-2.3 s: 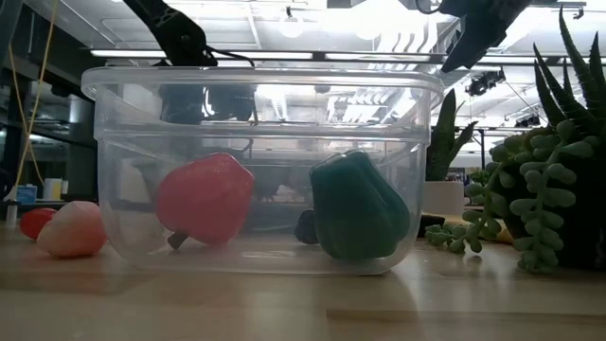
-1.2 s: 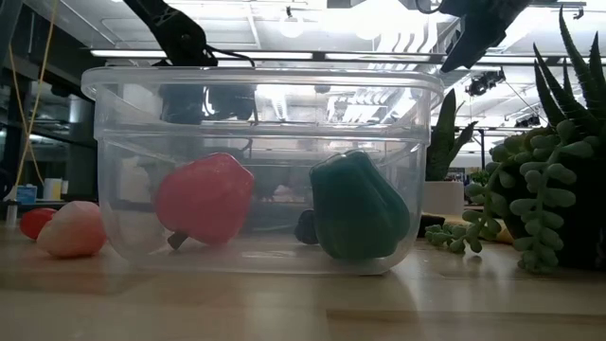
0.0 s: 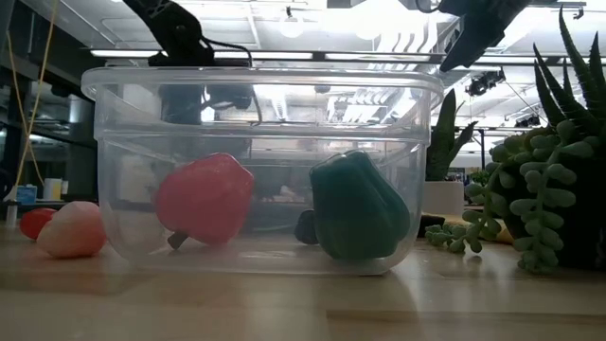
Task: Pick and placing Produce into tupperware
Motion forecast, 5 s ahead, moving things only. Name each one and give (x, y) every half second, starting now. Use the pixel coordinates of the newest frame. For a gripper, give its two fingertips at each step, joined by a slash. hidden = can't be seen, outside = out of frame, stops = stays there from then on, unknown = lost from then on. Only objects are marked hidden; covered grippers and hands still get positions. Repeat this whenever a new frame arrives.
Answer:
toy croissant: hidden hidden (197, 159) (213, 109) (234, 55) (237, 9) hidden hidden (254, 0) (267, 3) (289, 9)
robot's left gripper: (165, 189)/(193, 189) (176, 165)/(204, 161) (182, 134)/(209, 125) (198, 104)/(219, 85) (234, 56)/(246, 25) (236, 7)/outside outside outside outside outside (292, 6)/outside
robot's right gripper: (441, 69)/(440, 70) (441, 69)/(440, 70) (436, 66)/(435, 67) (422, 56)/(422, 57) (414, 49)/(414, 50) (411, 47)/(412, 48) (411, 47)/(412, 49) (412, 48)/(412, 49) (416, 52)/(416, 53) (422, 57)/(423, 59) (428, 60)/(428, 61)

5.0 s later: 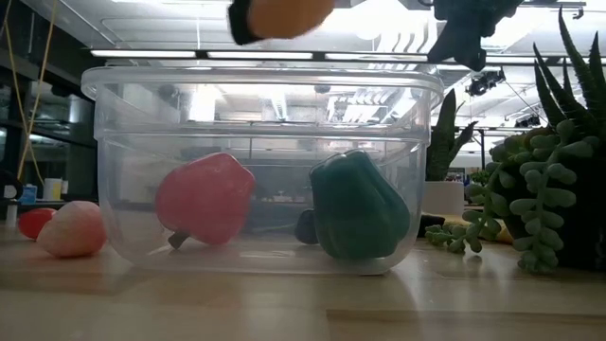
toy croissant: (289, 9) (286, 52) (284, 92) (288, 114) (292, 136) (283, 180) (267, 220) (258, 226) stops
robot's left gripper: (292, 6)/outside (288, 51)/(291, 4) (298, 88)/(303, 42) (301, 110)/(308, 69) (299, 131)/(307, 95) (290, 129)/(296, 89) (284, 126)/(290, 73) (311, 37)/(314, 18) (294, 28)/(294, 27) (263, 10)/(263, 10) outside
robot's right gripper: (428, 60)/(428, 61) (431, 61)/(431, 63) (432, 62)/(432, 63) (437, 65)/(437, 67) (437, 65)/(437, 67) (438, 66)/(438, 67) (438, 66)/(438, 67) (438, 66)/(438, 67) (438, 66)/(438, 67) (428, 55)/(428, 57) (386, 62)/(386, 64)

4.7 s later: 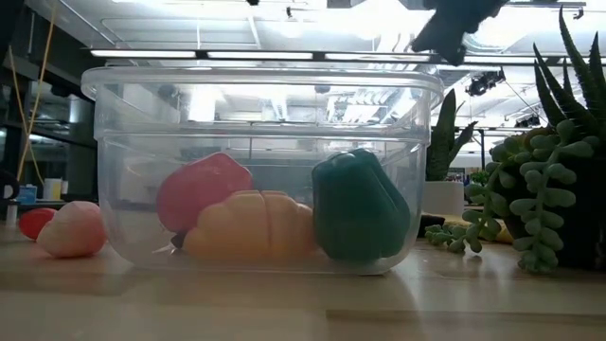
robot's left gripper: outside (204, 17)/(204, 16) (211, 73)/(212, 73) (200, 111)/(200, 111) (204, 107)/(204, 106) (203, 106)/(203, 106) stops
robot's right gripper: (411, 48)/(411, 49) (370, 70)/(371, 71) (350, 93)/(354, 97) (342, 118)/(352, 122) (357, 156)/(374, 160) (353, 171)/(372, 175) (355, 184)/(374, 187) (355, 192)/(375, 195) (351, 203)/(371, 206) stops

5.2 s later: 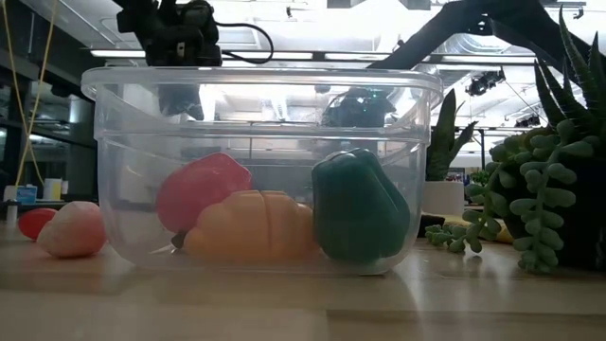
small pink-red fruit: hidden hidden hidden hidden hidden hidden hidden (318, 123) (312, 111) (306, 100) hidden
robot's left gripper: (199, 107)/(199, 107) (196, 108)/(196, 107) (196, 108)/(196, 107) (196, 108)/(196, 107) (196, 108)/(196, 107) (196, 108)/(196, 107) (190, 105)/(190, 104) (167, 80)/(167, 80) (133, 62)/(133, 61) (122, 39)/(122, 39) (109, 21)/(109, 20)
robot's right gripper: (351, 208)/(372, 212) (352, 208)/(371, 212) (354, 208)/(368, 211) (355, 209)/(367, 211) (351, 196)/(362, 199) (328, 154)/(338, 158) (321, 131)/(331, 137) (312, 119)/(322, 126) (309, 114)/(318, 122) (301, 97)/(310, 107) (302, 69)/(309, 84)

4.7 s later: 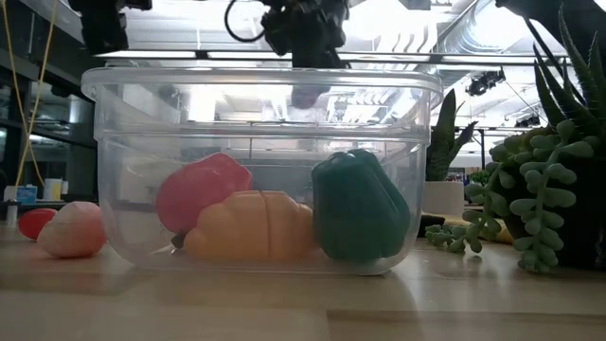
small pink-red fruit: (304, 96) hidden hidden hidden hidden hidden (306, 108) (312, 182) (313, 197) stops
robot's left gripper: (117, 32)/(117, 32) (105, 15)/(105, 15) (98, 6)/(98, 6) (99, 6)/(99, 6) (99, 6)/(99, 6) (99, 6)/(99, 6) (99, 6)/(99, 6) (99, 6)/(99, 6) (106, 9)/(106, 9) (118, 8)/(118, 8) (172, 35)/(172, 35)
robot's right gripper: (300, 88)/(309, 100) (288, 26)/(296, 47) outside outside (299, 56)/(306, 79) (314, 106)/(319, 125) (306, 102)/(313, 123) (300, 96)/(309, 123) (224, 27)/(241, 52) (243, 78)/(257, 88) (285, 22)/(296, 33)

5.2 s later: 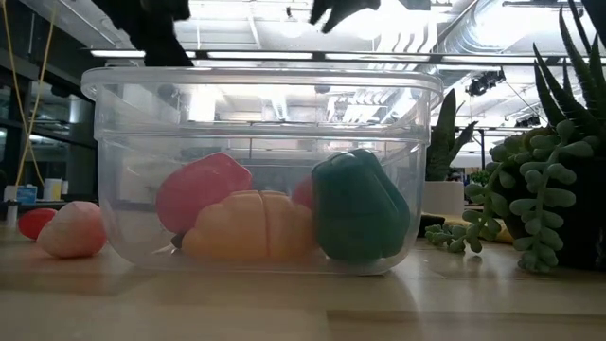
robot's left gripper: (190, 57)/(190, 56) (207, 113)/(205, 106) (210, 128)/(208, 124) (203, 164)/(218, 156) (211, 166)/(229, 159) (220, 165)/(240, 162) (211, 184)/(231, 183) (215, 194)/(235, 194) (211, 195)/(231, 196) (210, 202)/(230, 203) (208, 202)/(228, 203)
robot's right gripper: (311, 22)/(322, 31) (362, 18)/(372, 22) (408, 17)/(416, 31) (437, 58)/(442, 76) (457, 39)/(451, 64) (469, 32)/(460, 57) stops

